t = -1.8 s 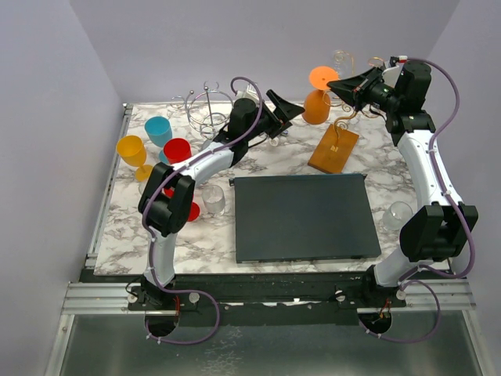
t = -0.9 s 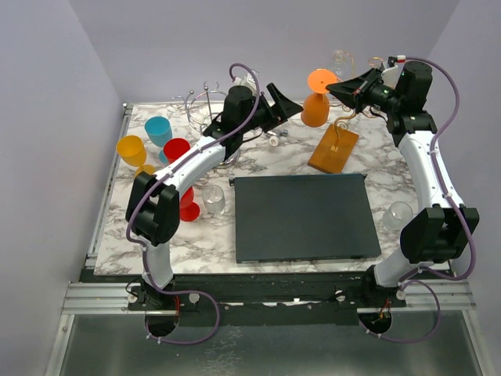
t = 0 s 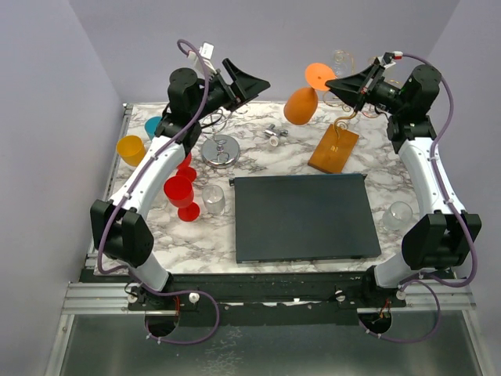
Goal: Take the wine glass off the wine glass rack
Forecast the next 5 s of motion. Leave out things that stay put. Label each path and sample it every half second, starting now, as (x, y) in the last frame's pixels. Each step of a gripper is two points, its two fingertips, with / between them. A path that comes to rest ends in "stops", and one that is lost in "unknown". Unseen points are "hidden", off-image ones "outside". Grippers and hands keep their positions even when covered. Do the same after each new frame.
orange wine glass: (308, 96) (308, 76) (311, 65) (310, 68) (303, 73) (252, 86) (151, 110) hidden (116, 196) (123, 201) (124, 199)
robot's left gripper: (258, 93)/(269, 84) (263, 89)/(268, 82) (282, 94)/(284, 89) (287, 85)/(284, 82) (282, 88)/(282, 88) (260, 88)/(260, 88) (162, 121)/(162, 121) (121, 172)/(121, 172) (124, 187)/(124, 187) (131, 192)/(131, 192) (126, 191)/(131, 186)
robot's right gripper: (326, 85)/(326, 85) (338, 61)/(338, 61) (343, 55)/(343, 55) (344, 58)/(344, 58) (340, 64)/(339, 65) (337, 64)/(337, 83) (338, 73)/(346, 88) (339, 65)/(348, 79) (339, 57)/(349, 71) (337, 63)/(348, 77) (337, 64)/(348, 78)

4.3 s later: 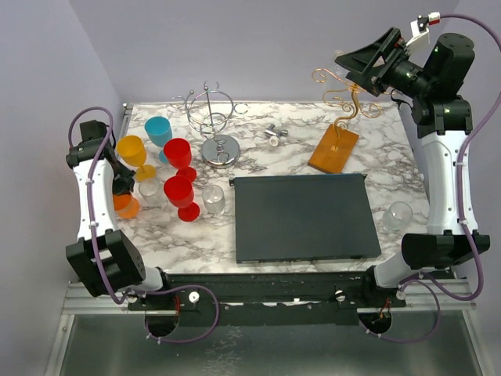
robot's left gripper: (131, 190)/(131, 190) (130, 192)/(131, 191) (119, 182)/(126, 175) (110, 176)/(121, 164) (121, 136)/(143, 120) (189, 108)/(212, 97) (247, 106)/(270, 98) (262, 105)/(284, 97) (273, 104)/(294, 96) (283, 105)/(302, 97) (290, 103)/(307, 96)
robot's right gripper: (338, 59)/(348, 74) (337, 64)/(348, 78) (338, 64)/(348, 78) (338, 65)/(349, 79) (342, 62)/(355, 76) (361, 46)/(378, 62) (410, 44)/(424, 66) (404, 50)/(417, 70) (397, 62)/(411, 82) stops

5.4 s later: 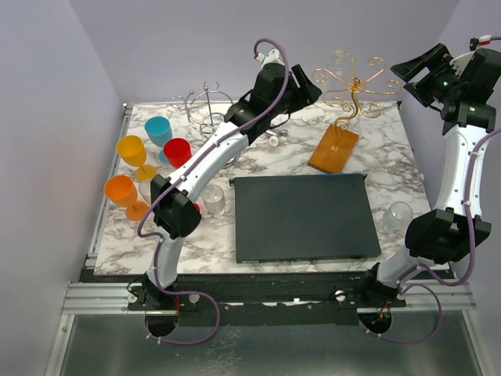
gold wire rack with wooden base: (348, 118) (348, 118) (348, 118) (348, 118) (348, 117) (351, 115) (355, 114) stops
clear wine glass: (340, 65) (340, 65) (340, 65) (339, 65) (336, 65) (336, 64) (340, 62) (342, 63) (347, 62) stops
robot's left gripper: (304, 98)/(319, 92) (319, 103)/(329, 99) (323, 101)/(330, 98) (323, 101)/(330, 98) (323, 101)/(331, 98) (319, 101)/(331, 97) (311, 71)/(325, 67) (301, 70)/(310, 64) (317, 74)/(324, 68) (320, 84)/(326, 79) (321, 65)/(329, 58)
robot's right gripper: (394, 68)/(406, 84) (391, 74)/(403, 90) (381, 102)/(388, 112) (375, 111)/(378, 115) (378, 110)/(378, 110) (383, 105)/(383, 105) (393, 103)/(393, 103) (396, 105)/(396, 105) (403, 104)/(403, 104) stops

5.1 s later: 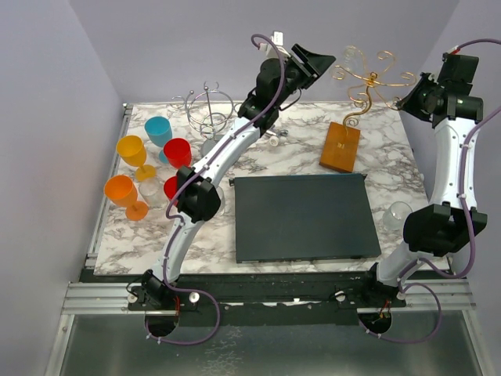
clear wine glass: (350, 60) (343, 63) (343, 63) (340, 65) (335, 70) (333, 75) (332, 81) stops
robot's left gripper: (324, 64)/(331, 57) (322, 72)/(329, 65) (322, 77)/(327, 72) (327, 78)/(328, 77) (331, 90)/(332, 89) (341, 97)/(342, 96) (347, 98)/(348, 98) (345, 99)/(351, 95) (338, 96)/(350, 88) (326, 77)/(336, 68) (323, 77)/(330, 69)
robot's right gripper: (402, 106)/(402, 106) (398, 106)/(398, 106) (398, 106)/(398, 106) (400, 103)/(400, 103) (407, 97)/(407, 97) (412, 96)/(412, 96) (410, 91)/(420, 97) (407, 82)/(422, 92) (408, 75)/(425, 87) (409, 76)/(425, 88) (409, 65)/(425, 78)

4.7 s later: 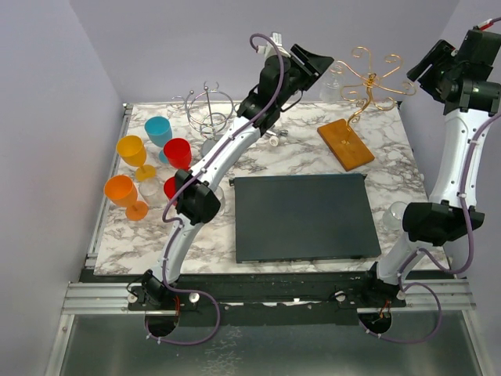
robot's left gripper: (323, 68)/(330, 60) (323, 77)/(329, 70) (325, 71)/(330, 64) (319, 71)/(323, 65) (307, 73)/(311, 68) (305, 70)/(309, 64) (301, 68)/(304, 62) (300, 69)/(304, 63) (296, 67)/(299, 61) (293, 61)/(296, 55) (293, 58)/(296, 52)
robot's right gripper: (411, 73)/(427, 85) (402, 61)/(416, 73) (385, 61)/(396, 72) (369, 61)/(378, 71) (348, 62)/(356, 70) (343, 64)/(348, 70) (342, 66)/(345, 69) (343, 67)/(343, 67) (341, 64)/(341, 64) stops

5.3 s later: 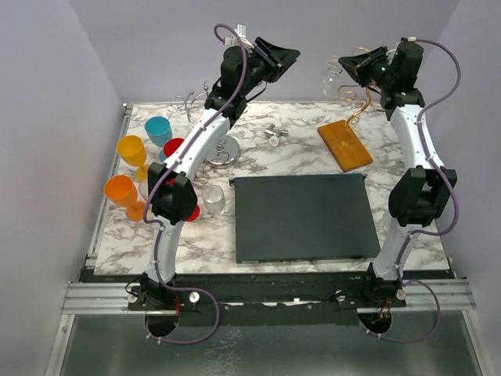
clear wine glass: (332, 77) (332, 76) (335, 74) (338, 72) (339, 74) (341, 71) (339, 72) (335, 75) stops
robot's right gripper: (341, 61)/(341, 61) (343, 60)/(343, 60) (347, 58)/(347, 58) (350, 57)/(350, 57) (350, 59)/(350, 59) (353, 52)/(353, 52) (352, 54)/(352, 54) (346, 60)/(346, 60) (345, 59)/(345, 59) (348, 61)/(348, 61) (350, 62)/(350, 62)

